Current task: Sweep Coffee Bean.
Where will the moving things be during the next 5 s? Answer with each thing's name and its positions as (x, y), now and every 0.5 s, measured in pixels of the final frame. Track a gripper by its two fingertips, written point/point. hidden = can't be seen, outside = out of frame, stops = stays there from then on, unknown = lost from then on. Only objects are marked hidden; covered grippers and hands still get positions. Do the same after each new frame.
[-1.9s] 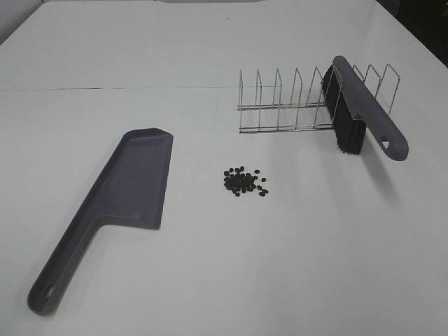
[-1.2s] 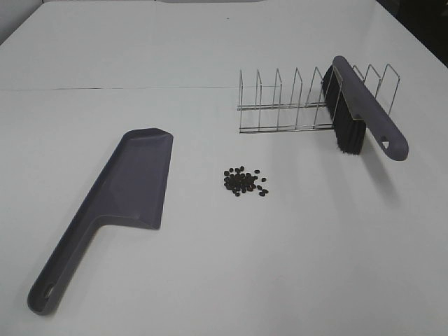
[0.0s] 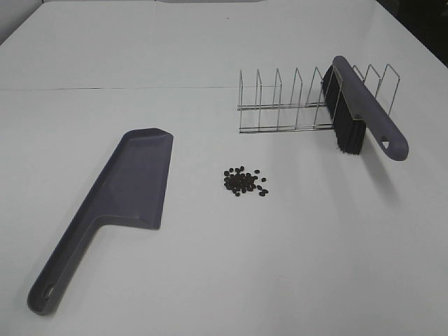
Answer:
left gripper: outside outside outside outside outside outside (48, 231)/(0, 220) (94, 235)/(26, 226) (96, 248)/(41, 239) (100, 245)/(58, 237) (94, 243)/(68, 237)

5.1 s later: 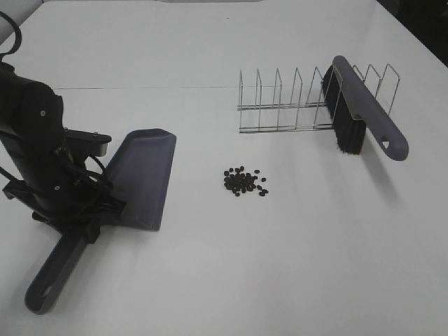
gray dustpan: (111, 206) (112, 203) (126, 209) (128, 212) (127, 213) (126, 214) (123, 215) (118, 214) (117, 214) (118, 214) (121, 213)
gray brush with black bristles: (360, 109) (360, 109) (360, 109) (360, 109) (360, 109) (360, 109) (360, 109) (360, 109) (360, 109) (361, 110) (364, 120)
left gripper: (92, 243)/(69, 237) (92, 239)/(69, 233) (105, 245)/(82, 238) (108, 248)/(84, 240) (107, 249)/(83, 242) (106, 251)/(82, 243) (102, 251)/(78, 244) (97, 250)/(74, 242) stops
right gripper: outside outside outside outside outside (373, 63)/(430, 64) (325, 108)/(379, 109) (322, 119)/(374, 119) (333, 122)/(371, 121) (349, 123)/(369, 121) (352, 137)/(374, 134)

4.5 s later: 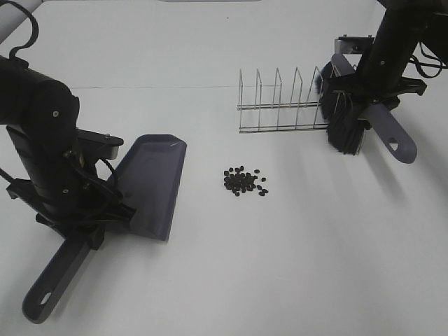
gray dustpan: (118, 214) (121, 213) (124, 212) (127, 211) (139, 208) (149, 205) (149, 205) (148, 204) (147, 202) (147, 202) (143, 206)
gray brush with black bristles: (361, 109) (364, 119) (368, 129) (370, 140) (361, 158) (350, 176) (300, 183) (232, 188) (187, 174) (202, 144) (241, 152)
dark coffee beans: (244, 181) (244, 181) (244, 181) (244, 181) (244, 181) (243, 181) (241, 182) hidden (154, 188) (152, 188) (146, 191)
left gripper: (96, 249)/(72, 242) (99, 248)/(75, 241) (102, 248)/(78, 241) (106, 247)/(82, 240) (116, 242)/(93, 234) (125, 238)/(104, 228) (125, 238)/(104, 228) (125, 237)/(104, 228) (124, 236)/(103, 226) (124, 235)/(103, 225) (119, 239)/(98, 229)
right gripper: (349, 122)/(368, 120) (352, 136)/(374, 133) (355, 150)/(380, 146) (357, 164)/(384, 159) (349, 180)/(374, 175) (338, 196)/(361, 191) (289, 201)/(311, 195) (222, 202)/(245, 199) (176, 187)/(201, 187) (191, 165)/(216, 160) (227, 176)/(255, 169)

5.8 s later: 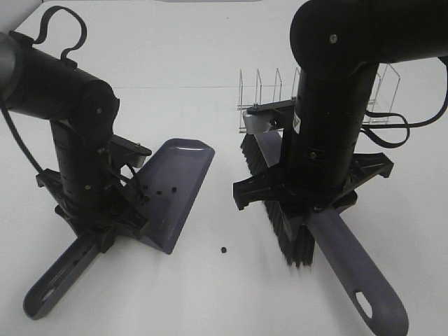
gray dustpan: (132, 219) (118, 235) (120, 235) (123, 233) (123, 233) (131, 224) (138, 214) (146, 206) (145, 206) stops
gray brush with black bristles: (316, 219) (291, 223) (244, 245) (190, 218) (195, 183) (264, 181) (332, 178) (397, 177) (392, 172) (370, 141) (354, 123)
dark coffee beans: (136, 203) (124, 218) (127, 218) (132, 217) (130, 218) (135, 210) (141, 202) (146, 194) (145, 195) stops
left gripper: (104, 252)/(82, 240) (89, 271)/(67, 258) (91, 270)/(69, 257) (93, 267)/(71, 254) (94, 267)/(72, 254) (105, 259)/(83, 247) (115, 250)/(93, 240) (125, 242)/(103, 233) (125, 242)/(102, 233) stops
right gripper: (292, 241)/(323, 232) (267, 247)/(299, 240) (223, 282)/(256, 277) (171, 227)/(199, 232) (178, 192)/(207, 198) (250, 196)/(279, 198) (321, 201)/(350, 197) (389, 206)/(417, 198) (384, 199)/(409, 192) (360, 162)/(382, 157) (345, 139)/(365, 135)

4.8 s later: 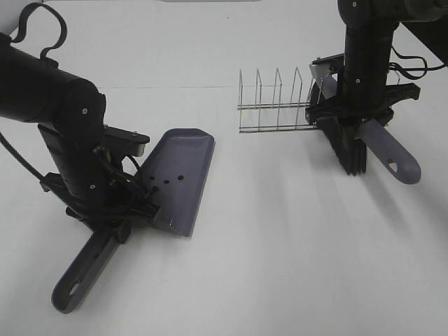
gray dustpan: (143, 208) (141, 210) (141, 211) (140, 210) (140, 210) (136, 206) (107, 188) stops
gray brush with black bristles: (357, 126) (349, 118) (343, 114) (340, 114) (343, 111) stops
dark coffee beans: (143, 196) (142, 198) (141, 199) (141, 198) (141, 198) (135, 196) (103, 182) (104, 183) (103, 186) (101, 191) (100, 193)
left gripper: (122, 244)/(100, 234) (121, 245)/(99, 235) (120, 246)/(98, 236) (120, 246)/(98, 236) (120, 246)/(98, 236) (119, 242)/(95, 235) (92, 225)/(68, 220) (93, 225)/(68, 220) (96, 225)/(64, 221) (96, 217)/(48, 213) (80, 197)/(31, 191)
right gripper: (348, 143)/(368, 139) (340, 132)/(360, 129) (332, 128)/(352, 126) (328, 128)/(349, 126) (323, 126)/(356, 129) (333, 98)/(368, 97) (325, 73)/(362, 76) (324, 71)/(361, 75) (321, 67)/(357, 71) (335, 64)/(374, 70) (359, 80)/(404, 85)

